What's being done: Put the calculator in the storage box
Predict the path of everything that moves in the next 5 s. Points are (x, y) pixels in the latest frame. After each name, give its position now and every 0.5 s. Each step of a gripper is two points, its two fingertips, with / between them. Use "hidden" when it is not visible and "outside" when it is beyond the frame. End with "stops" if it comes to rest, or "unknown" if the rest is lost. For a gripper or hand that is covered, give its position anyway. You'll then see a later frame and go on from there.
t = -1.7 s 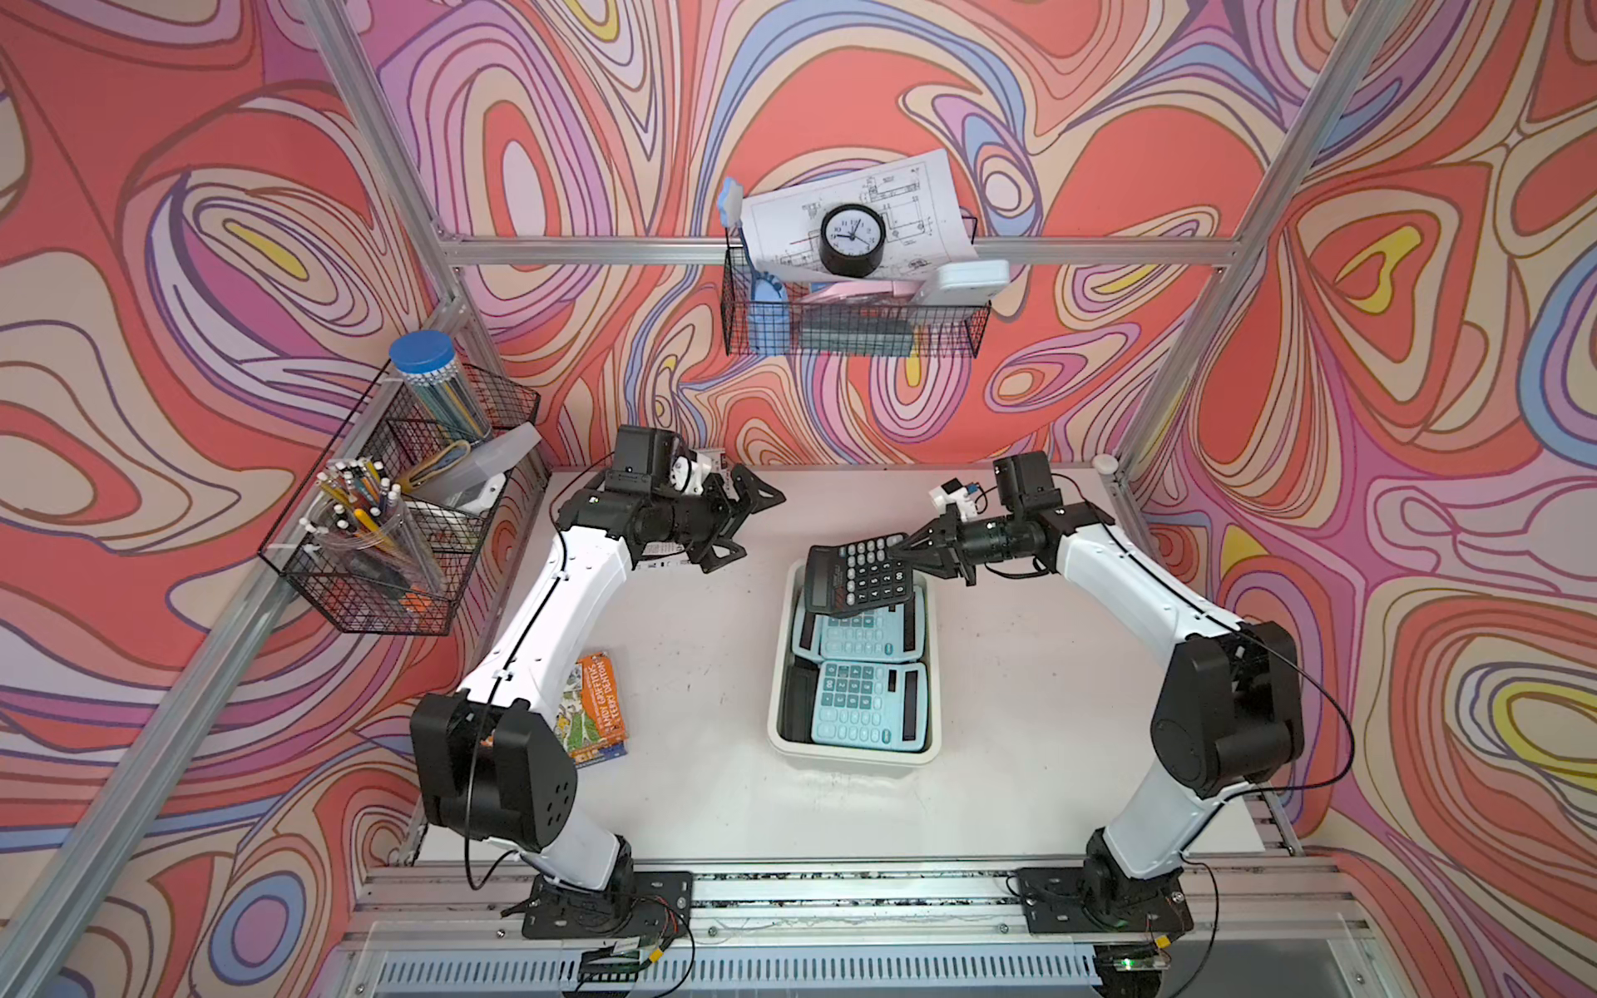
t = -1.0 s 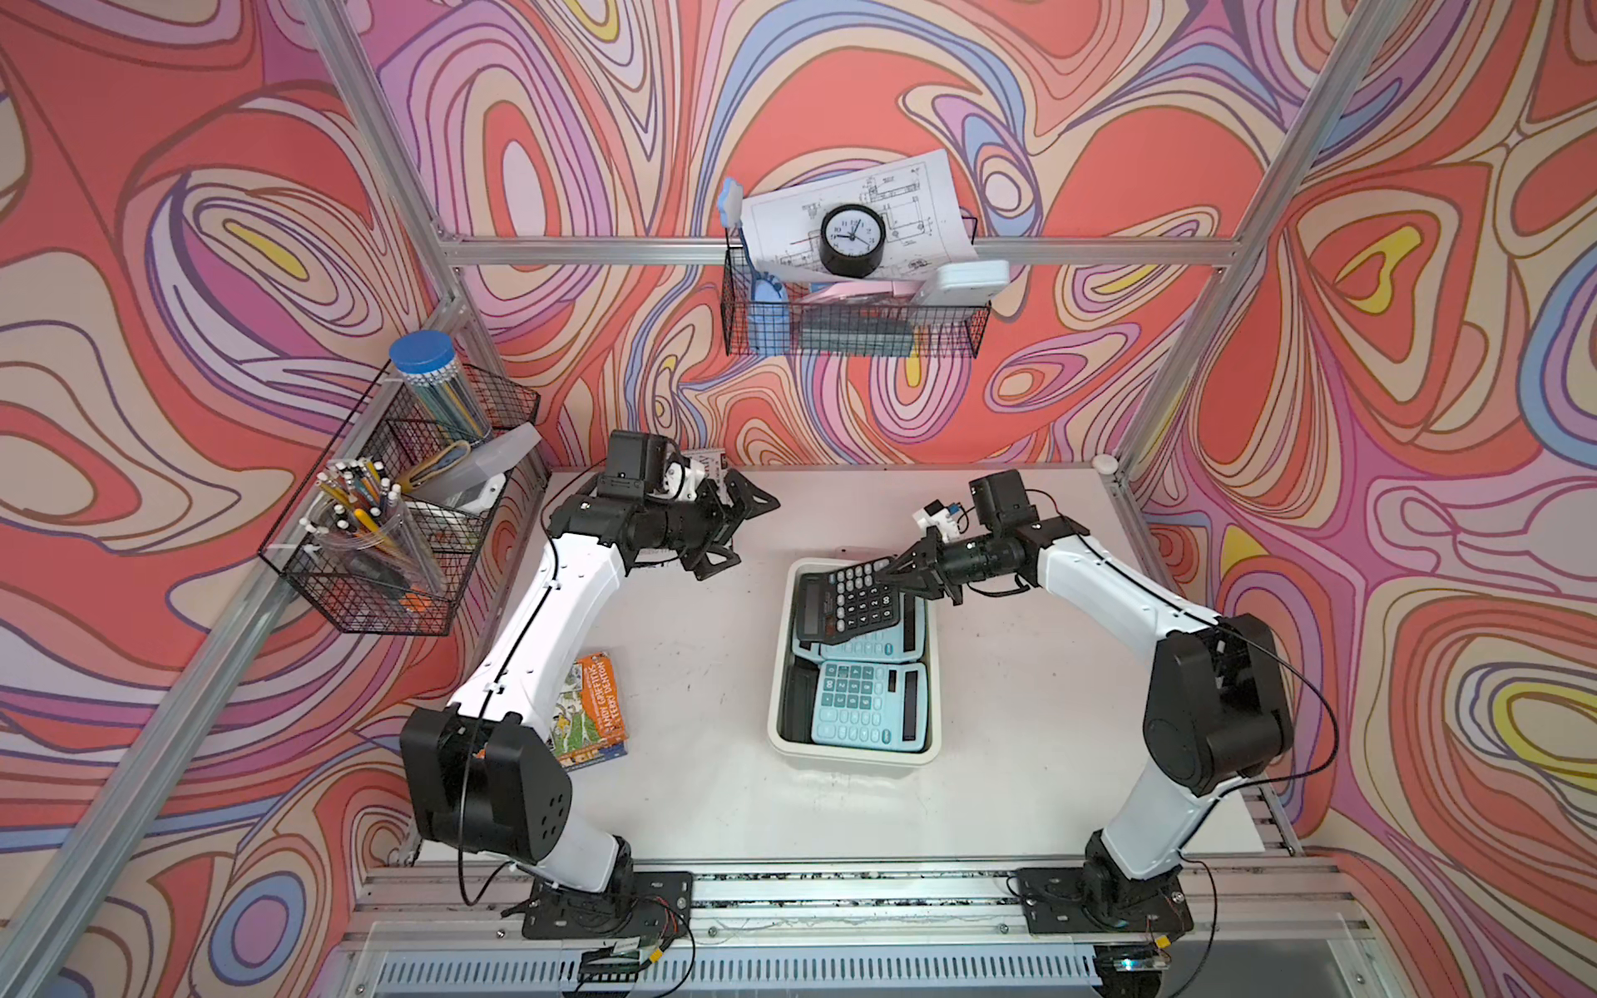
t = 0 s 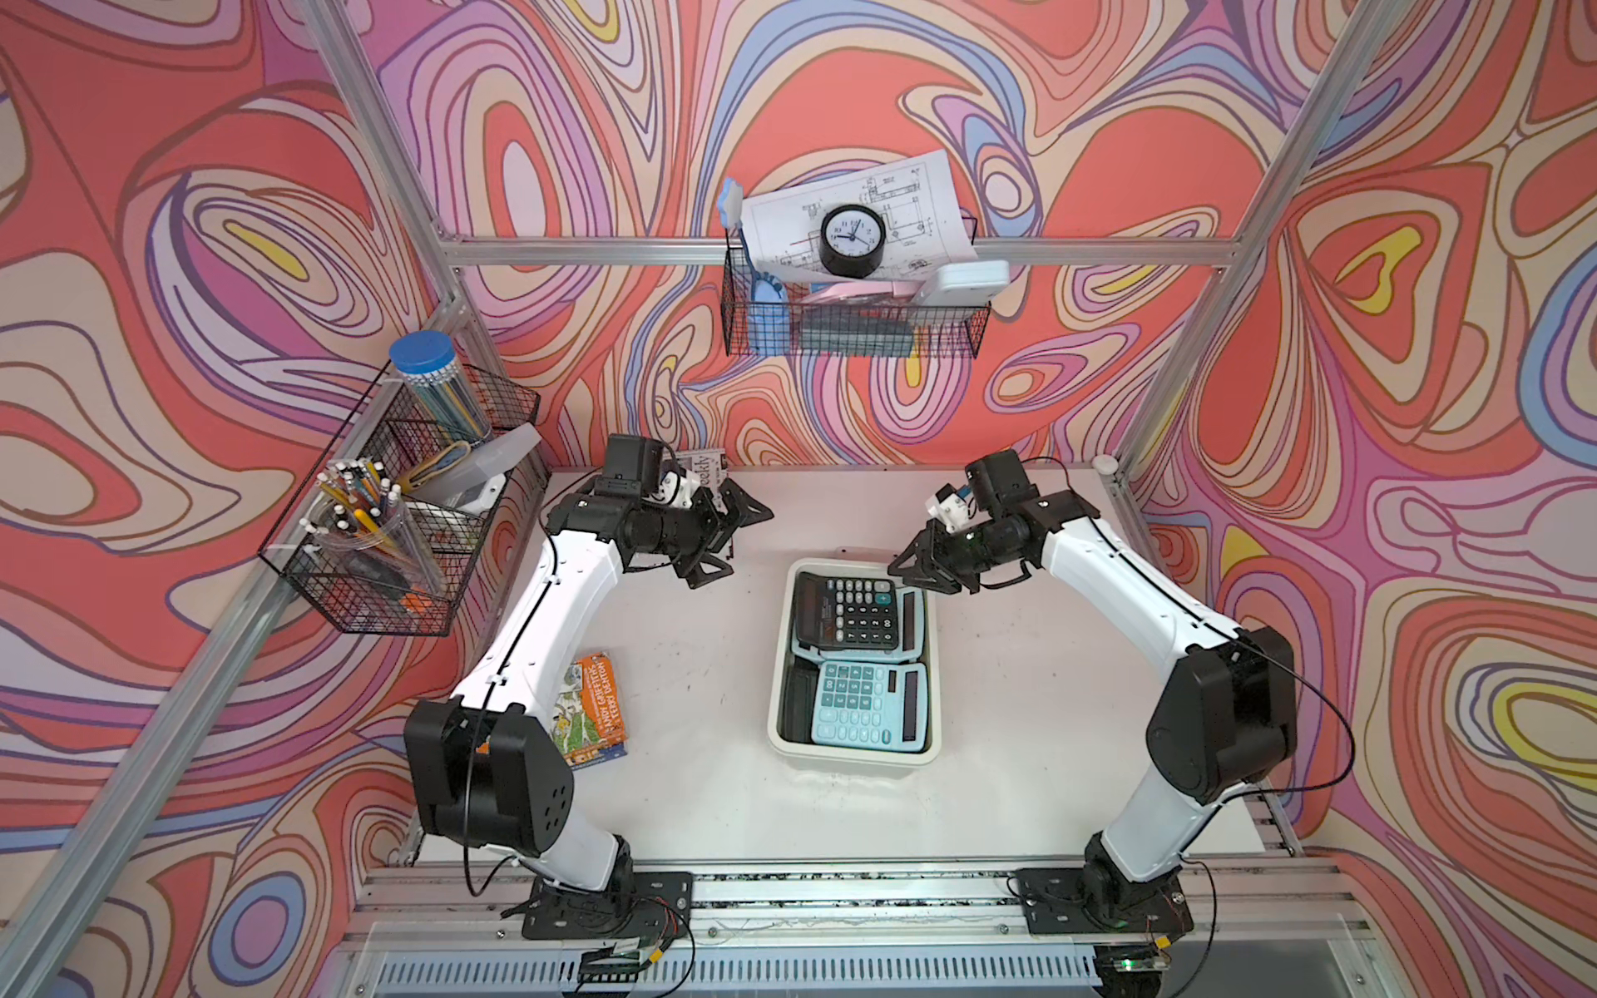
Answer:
black calculator: (848, 614) (848, 614) (848, 614) (848, 614) (848, 614) (848, 614) (871, 618) (936, 611) (963, 601) (1011, 589) (1013, 574)
white storage box: (856, 664) (856, 664) (856, 664) (856, 664) (856, 664) (856, 664) (885, 670) (943, 664) (963, 654) (1001, 641) (1001, 627)
light blue calculator: (868, 704) (868, 704) (868, 704) (868, 704) (868, 704) (868, 704) (897, 710) (951, 704) (971, 691) (1006, 674) (1004, 657)
light blue calculator: (868, 629) (868, 629) (868, 629) (868, 629) (868, 629) (868, 629) (893, 631) (958, 626) (983, 616) (1028, 606) (1030, 592)
left gripper: (774, 514)/(734, 571) (776, 537)/(732, 594) (784, 561)/(733, 615) (784, 560)/(732, 611) (780, 551)/(727, 601) (771, 546)/(719, 599) (769, 546)/(717, 599) (769, 559)/(719, 611) (796, 551)/(746, 604) (858, 549)/(801, 576) (856, 580)/(795, 595)
right gripper: (891, 566)/(903, 581) (874, 585)/(889, 600) (899, 589)/(912, 600) (914, 637)/(928, 643) (926, 649)/(941, 652) (923, 659)/(941, 659) (950, 663)/(968, 663) (1013, 664)/(1031, 669) (1033, 659)/(1051, 666) (1073, 651)/(1088, 661) (1071, 637)/(1086, 647)

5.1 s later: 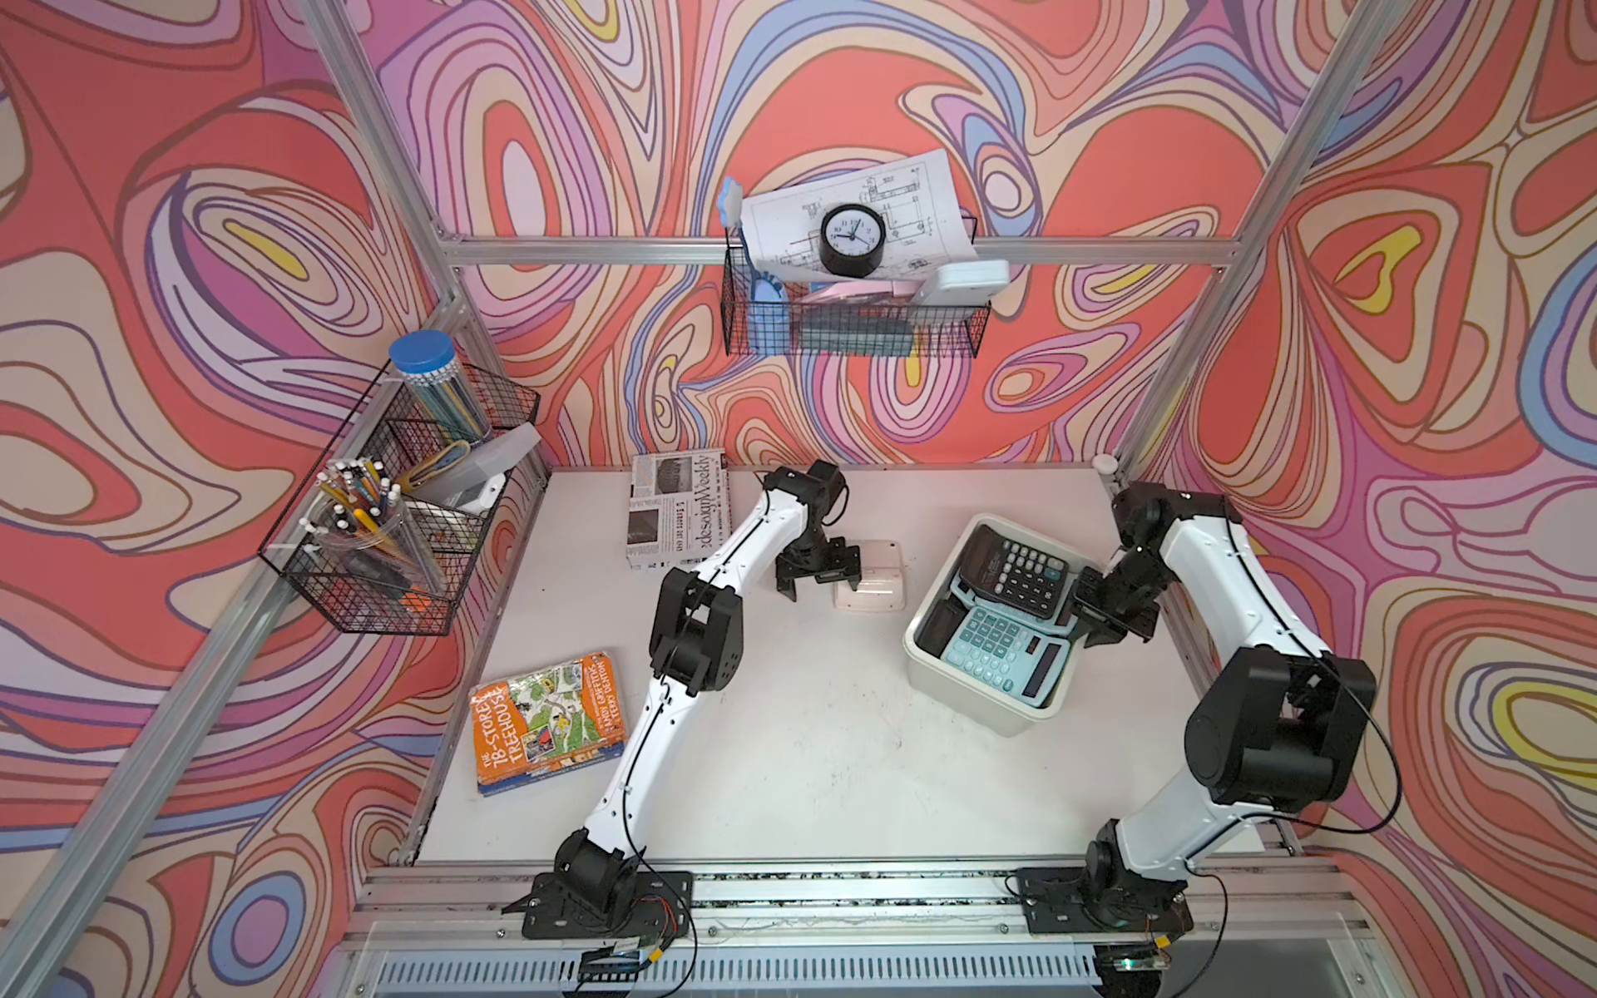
black calculator: (1013, 571) (1021, 541) (1021, 541) (1018, 539) (1018, 539) (1011, 536) (994, 529) (973, 523) (943, 519) stops
pink calculator: (868, 574) (868, 574) (868, 574) (868, 581) (820, 588) (790, 585) (793, 582) (796, 579) (796, 579) (796, 580) (789, 611)
white storage box: (1001, 624) (1006, 589) (1006, 589) (1003, 586) (1001, 586) (998, 584) (993, 577) (984, 570) (968, 566) stops
light blue calculator: (1003, 654) (1011, 616) (1011, 616) (1008, 614) (1006, 614) (1004, 611) (1001, 603) (995, 594) (983, 586) stops
light blue calculator: (1031, 589) (1038, 556) (1038, 556) (1035, 554) (1035, 554) (1029, 550) (1013, 541) (994, 532) (966, 524) stops
left gripper: (856, 586)/(794, 599) (831, 604)/(769, 614) (893, 529)/(846, 564) (928, 551)/(908, 576) (891, 567)/(874, 590) (841, 559)/(823, 581) (809, 534)/(786, 556) (781, 516)/(752, 539) (774, 530)/(734, 551) (786, 551)/(738, 567) (785, 591)/(736, 605)
right gripper: (1070, 634)/(1085, 644) (1075, 596)/(1090, 606) (1075, 596)/(1090, 606) (1070, 596)/(1085, 606) (1072, 583)/(1090, 599) (1067, 550)/(1095, 577) (1040, 515)/(1083, 560) (1009, 486)/(1066, 544) (980, 482)/(1036, 535) (981, 486)/(1031, 528) (942, 495)/(985, 533)

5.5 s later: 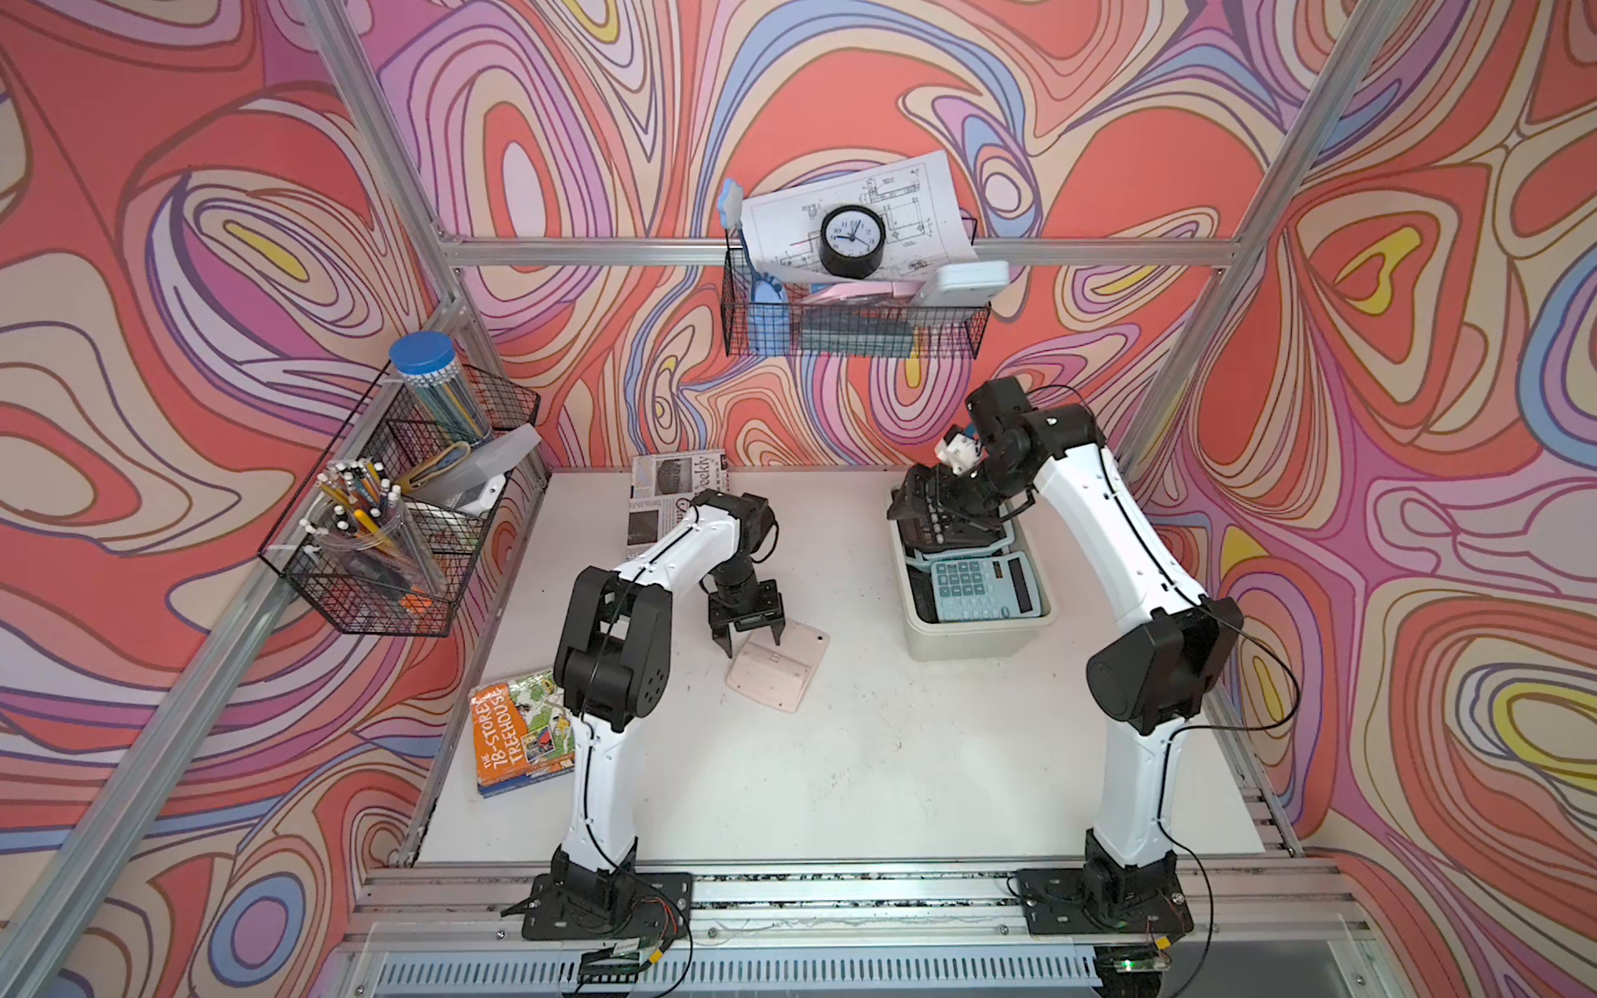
pink calculator: (779, 661) (779, 661) (779, 661) (779, 661) (777, 661) (774, 661) (773, 660) (776, 642) (802, 582) (829, 521) hidden
left gripper: (779, 641)/(729, 656) (756, 606)/(716, 639) (761, 614)/(719, 644) (766, 622)/(729, 652) (768, 625)/(733, 656) (767, 624)/(732, 658) (768, 626)/(733, 663) (756, 615)/(724, 651) (770, 573)/(740, 603) (783, 531)/(756, 554) (819, 548)/(796, 572)
right gripper: (891, 509)/(918, 544) (851, 619)/(893, 624) (803, 666)/(831, 684) (777, 678)/(786, 704) (778, 660)/(779, 685) (775, 643)/(776, 664) (769, 630)/(785, 645) (767, 615)/(784, 629) (795, 557)/(814, 570) (823, 499)/(843, 511) (827, 522)/(845, 536)

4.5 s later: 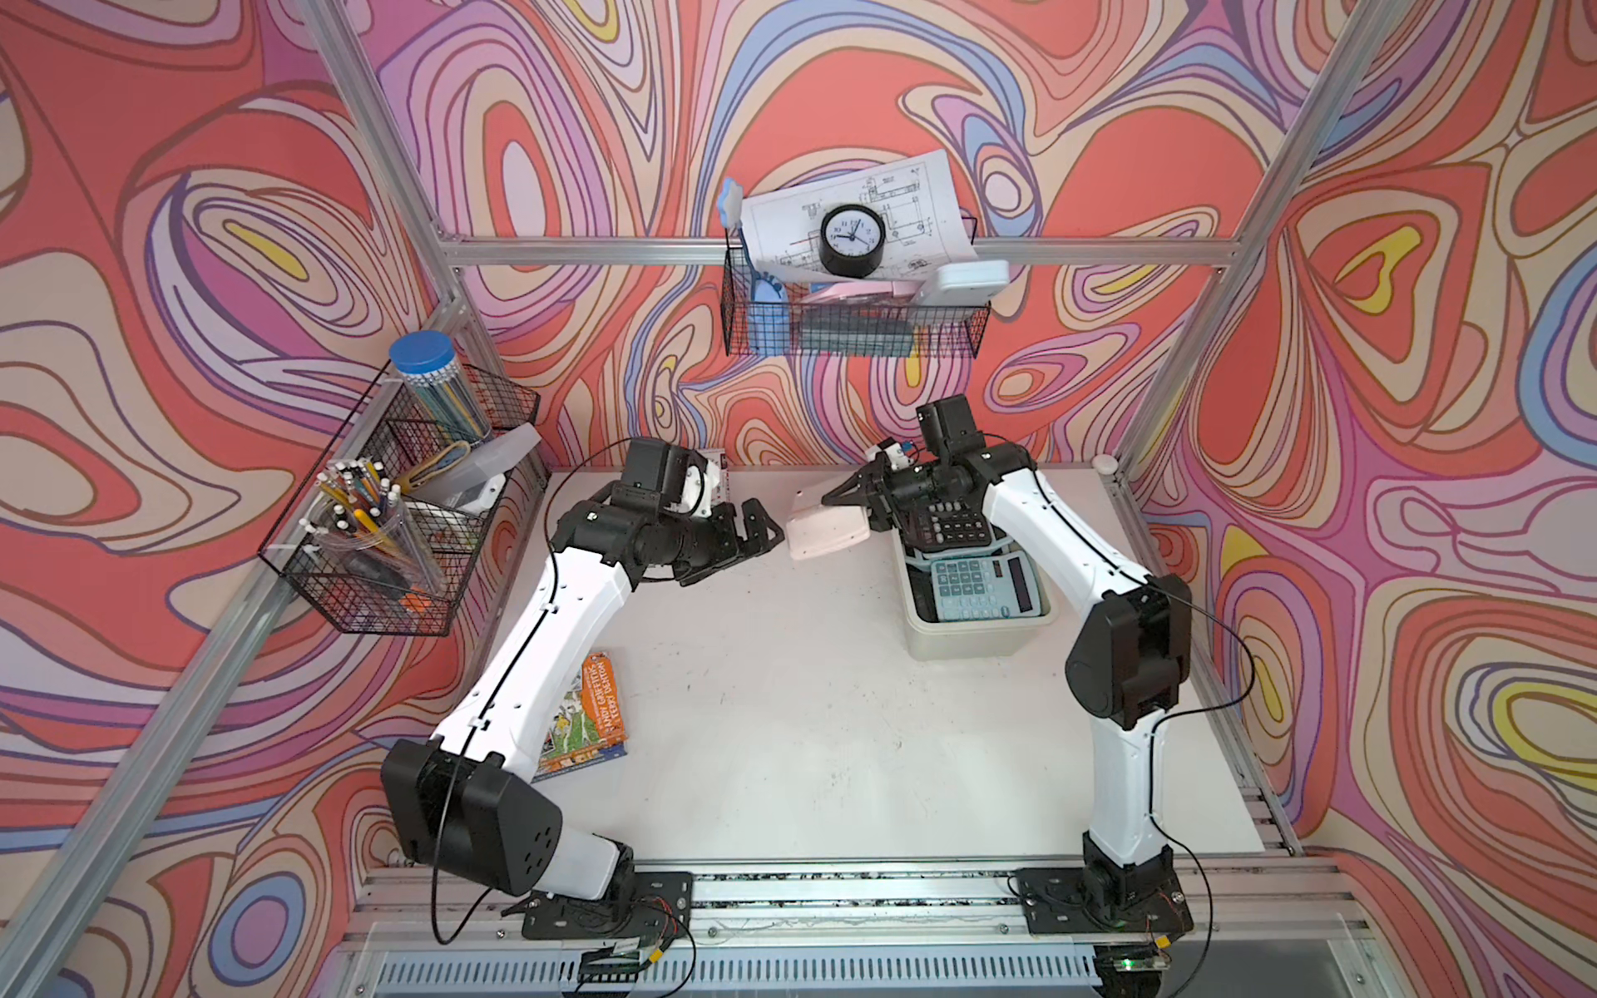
pink calculator: (829, 521) hidden hidden hidden hidden hidden hidden (774, 596) (783, 579) (803, 563) (826, 557)
left gripper: (783, 531)/(756, 554) (819, 548)/(796, 572) (854, 565)/(835, 590) (877, 577)/(861, 602) (881, 581)/(868, 602) (875, 575)/(862, 594) (867, 567)/(854, 585) (812, 569)/(800, 584) (770, 568)/(763, 580) (771, 558)/(766, 570) (789, 555)/(784, 568)
right gripper: (823, 499)/(843, 511) (827, 522)/(845, 536) (830, 544)/(846, 561) (805, 567)/(830, 580) (792, 578)/(822, 592) (799, 562)/(836, 587) (809, 540)/(856, 577) (848, 501)/(885, 553) (869, 494)/(902, 540) (876, 510)/(905, 548) (876, 526)/(899, 555)

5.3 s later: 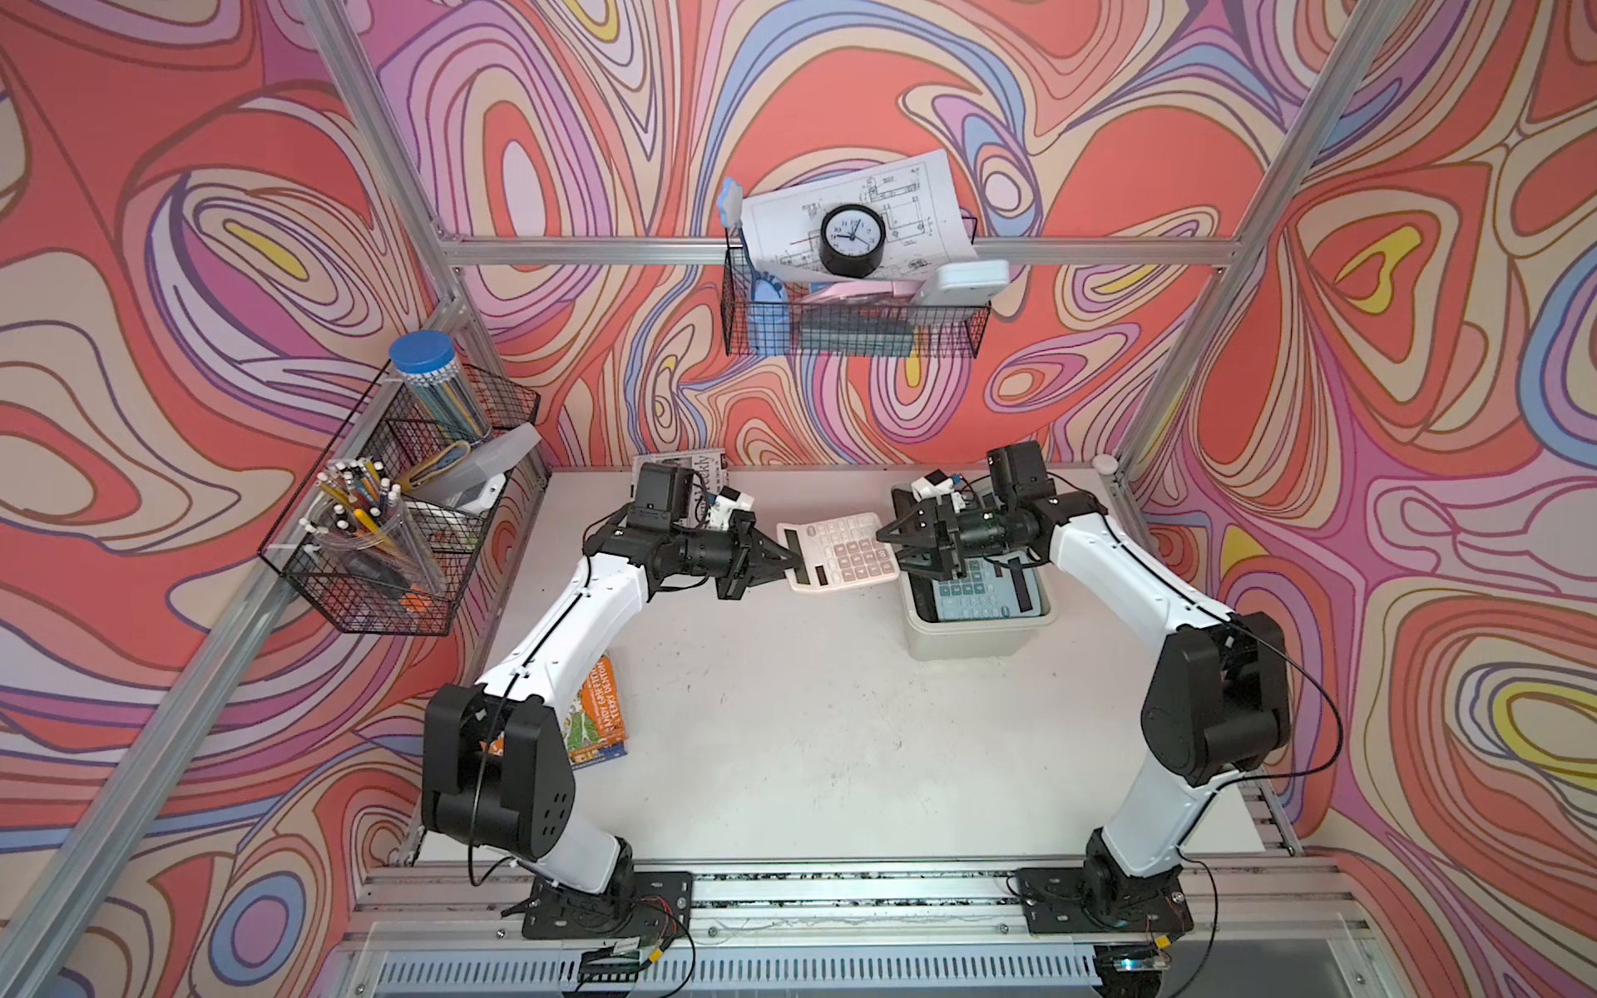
pink calculator: (838, 554) (849, 557) (862, 562) (927, 541) (976, 543) (970, 568) (961, 581) stops
left gripper: (798, 554)/(794, 566) (809, 558)/(803, 571) (821, 545)/(803, 578) (823, 531)/(790, 583) (820, 531)/(779, 583) (820, 530)/(776, 578) (821, 534)/(776, 580) (821, 535)/(776, 581) (818, 539)/(772, 584) (815, 545)/(767, 588) (819, 570)/(781, 609)
right gripper: (876, 534)/(896, 559) (877, 538)/(894, 556) (886, 543)/(901, 554) (955, 527)/(968, 537) (1004, 531)/(1017, 540) (994, 554)/(1008, 563) (980, 564)/(1004, 576) (985, 555)/(1010, 572) (972, 562)/(997, 579) (949, 577)/(974, 593) (952, 576)/(980, 597)

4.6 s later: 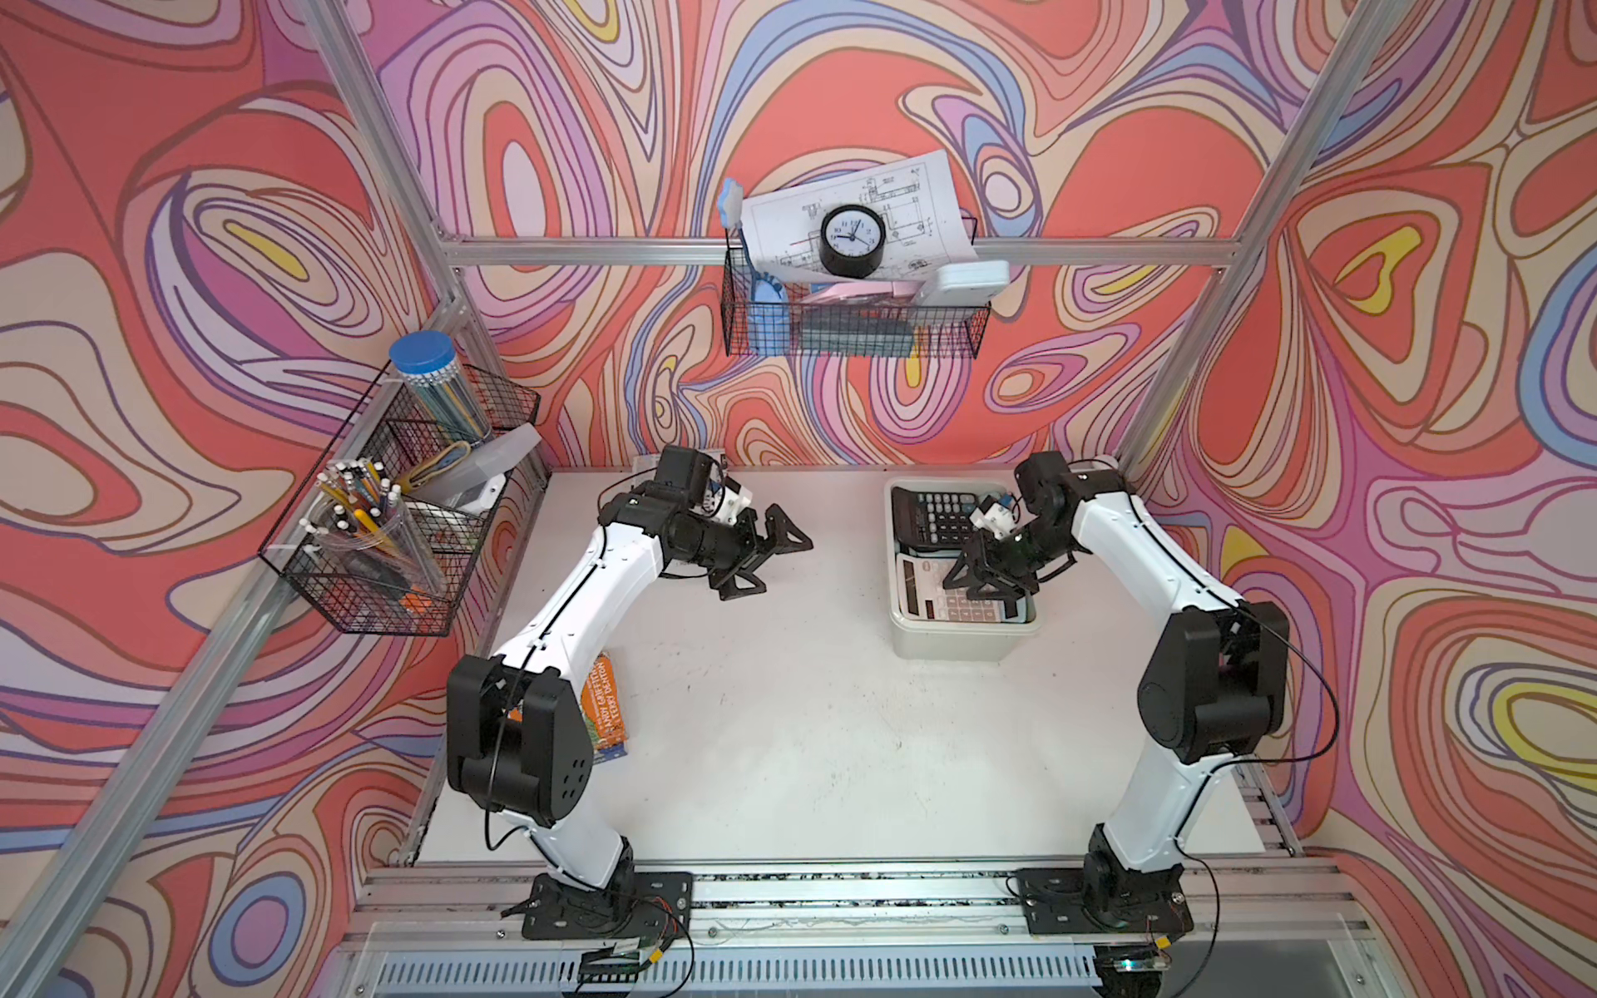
pink calculator: (953, 589) (952, 589) (951, 589) (951, 589) (951, 589) (951, 589) (951, 589) (948, 588) (936, 586) (921, 584) (921, 584)
left gripper: (814, 546)/(766, 589) (821, 579)/(787, 617) (828, 611)/(808, 645) (804, 677)/(787, 718) (771, 705)/(755, 749) (736, 646)/(729, 687) (683, 649)/(684, 691) (671, 646)/(675, 690) (679, 619)/(679, 665) (681, 606)/(680, 655) (680, 601)/(685, 646)
right gripper: (943, 581)/(968, 596) (955, 574)/(984, 597) (966, 567)/(999, 598) (978, 607)/(1010, 650) (998, 615)/(1021, 660) (1074, 568)/(1072, 611) (1098, 606)/(1083, 645) (1074, 603)/(1057, 643) (1031, 585)/(1029, 637) (1016, 574)/(1016, 624) (1016, 574)/(1016, 624)

